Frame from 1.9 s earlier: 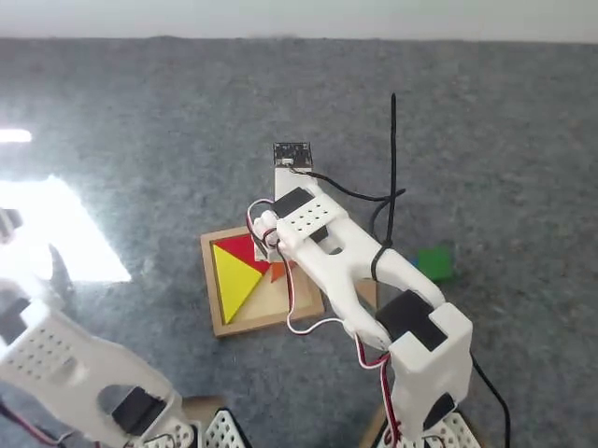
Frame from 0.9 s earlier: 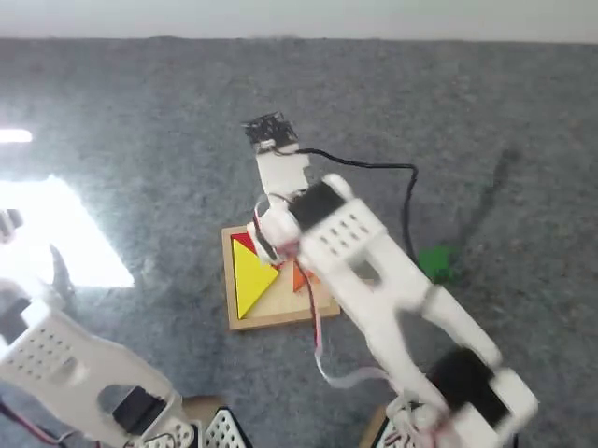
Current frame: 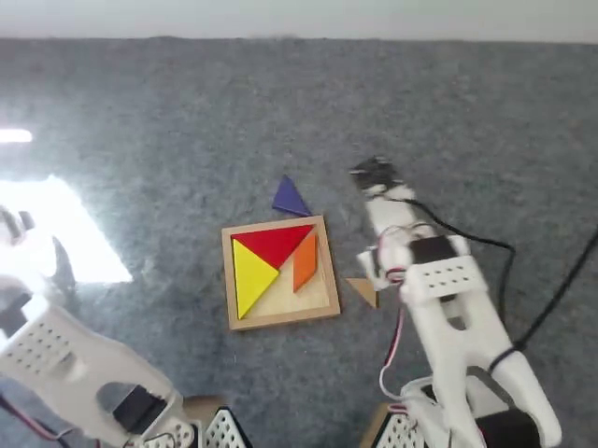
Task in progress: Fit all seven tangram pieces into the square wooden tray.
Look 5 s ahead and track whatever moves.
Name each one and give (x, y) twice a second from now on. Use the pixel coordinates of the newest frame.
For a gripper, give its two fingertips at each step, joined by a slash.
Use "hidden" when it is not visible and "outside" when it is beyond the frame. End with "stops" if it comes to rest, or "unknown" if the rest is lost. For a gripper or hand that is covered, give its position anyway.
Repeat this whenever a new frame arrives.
square wooden tray: (279, 273) (279, 273) (279, 273) (279, 273) (279, 273) (279, 273) (279, 273) (279, 273) (289, 273) stops
large yellow triangle: (251, 276) (251, 276) (251, 276) (251, 276) (251, 276) (251, 276) (251, 276) (251, 276) (261, 275) (266, 274) (266, 274)
large red triangle: (275, 244) (275, 244) (275, 244) (275, 244) (275, 244) (275, 244) (275, 244) (275, 244) (286, 243) (292, 243) (292, 243)
orange parallelogram: (305, 262) (305, 262) (305, 262) (305, 262) (305, 262) (305, 262) (305, 262) (305, 262) (317, 262) (323, 261) (325, 261)
right gripper: (385, 287)/(417, 274) (358, 308)/(387, 288) (355, 306)/(381, 287) (359, 303)/(382, 286) (362, 300)/(383, 285) (347, 294)/(366, 282) (305, 284)/(323, 276) (281, 275)/(302, 273) (273, 275)/(300, 274) (272, 282)/(300, 272) (271, 282)/(300, 271)

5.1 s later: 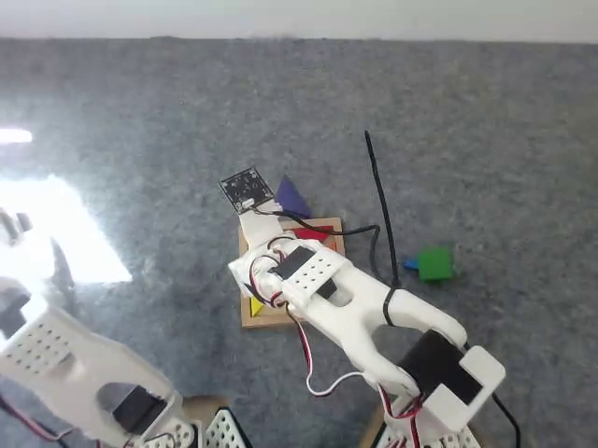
right gripper: (271, 282)/(300, 271) (252, 300)/(278, 284) (262, 302)/(285, 285) (269, 299)/(290, 284) (299, 291)/(318, 276) (302, 275)/(321, 262) (309, 282)/(331, 269) (368, 276)/(402, 266) (411, 267)/(453, 261) (412, 266)/(454, 263) (415, 265)/(450, 268)

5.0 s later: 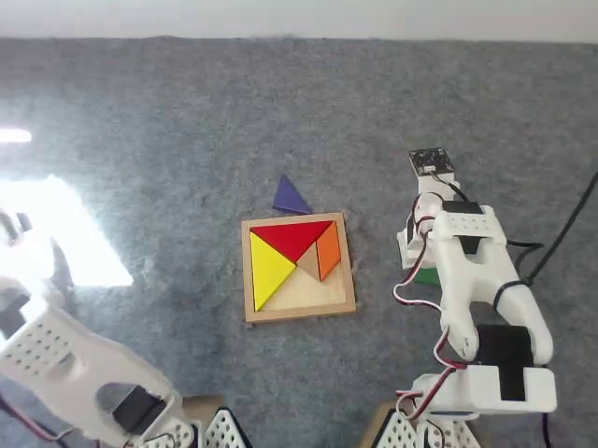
green square: (432, 269) (423, 259) hidden hidden hidden hidden hidden hidden (299, 287) stops
left gripper: (45, 245)/(52, 238) (45, 245)/(52, 238) (45, 245)/(52, 238) (45, 245)/(52, 238) (50, 253)/(59, 246) (64, 273)/(75, 266) (80, 275)/(92, 268) (96, 273)/(110, 267) (112, 271)/(127, 265) (111, 268)/(125, 262) (108, 265)/(121, 257)
right gripper: (415, 265)/(450, 268) (406, 257)/(441, 258) (306, 279)/(320, 249) (295, 290)/(313, 264) (289, 297)/(309, 273) (290, 298)/(309, 273) (295, 295)/(314, 268) (301, 291)/(319, 262) (307, 287)/(325, 256) (334, 281)/(354, 251) (388, 278)/(417, 255)

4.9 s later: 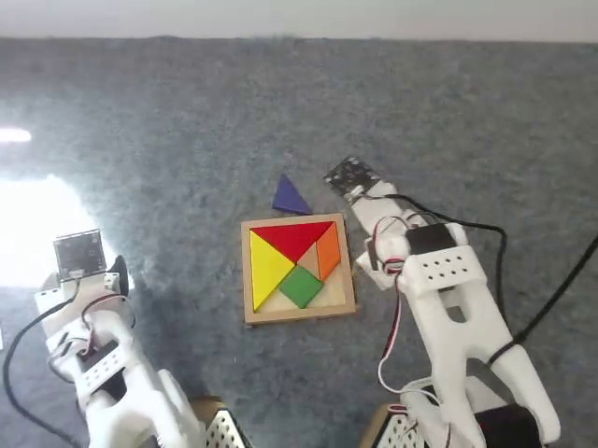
purple triangle: (290, 198) (290, 198) (290, 198) (290, 198) (290, 198) hidden hidden hidden hidden hidden (250, 194)
left gripper: (107, 263)/(120, 256) (113, 271)/(128, 264) (113, 271)/(128, 264) (113, 271)/(128, 264) (113, 271)/(128, 264) (113, 271)/(128, 264) (113, 271)/(128, 264) (113, 271)/(128, 264) (113, 271)/(128, 264) (113, 271)/(128, 264) (122, 268)/(136, 263)
right gripper: (384, 279)/(413, 256) (403, 273)/(433, 252) (394, 259)/(425, 240) (371, 242)/(403, 223) (304, 216)/(334, 194) (280, 217)/(312, 195) (263, 217)/(296, 195) (268, 212)/(299, 192) (271, 207)/(298, 190) (266, 207)/(289, 192) (381, 193)/(407, 186)

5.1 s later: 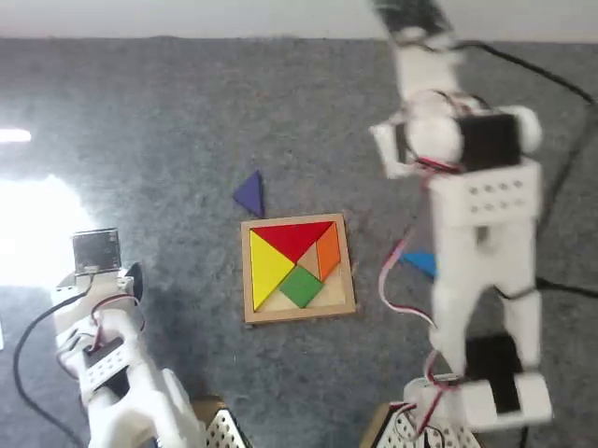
left gripper: (124, 267)/(138, 262) (156, 210)/(220, 204) (194, 187)/(272, 174) (218, 190)/(285, 177) (226, 198)/(286, 191) (231, 200)/(282, 197) (238, 199)/(278, 198) (242, 198)/(278, 199) (235, 192)/(261, 193) (238, 198)/(292, 202) (239, 197)/(280, 199)
right gripper: (410, 189)/(437, 184) (421, 263)/(444, 257) (423, 296)/(444, 289) stops

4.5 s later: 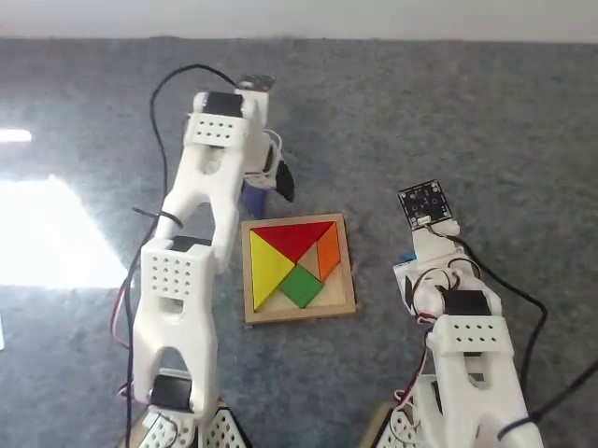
square wooden tray: (298, 268) (298, 268) (297, 272) (296, 278) stops
large yellow triangle: (268, 270) (268, 270) (268, 276) (267, 286) stops
large red triangle: (292, 239) (292, 239) (289, 243) (285, 249) stops
purple triangle: (253, 197) (255, 198) (249, 204) (236, 215) (235, 217) (237, 213) (241, 206) (240, 212) (238, 214) (247, 203) (259, 189)
left gripper: (238, 198)/(292, 202) (239, 197)/(280, 199) (233, 195)/(262, 197) (217, 205)/(249, 208) (211, 221)/(252, 227) (218, 212)/(252, 217) (227, 195)/(252, 199) (227, 198)/(250, 203) (226, 201)/(248, 206) (236, 191)/(258, 197) (250, 178)/(271, 184)

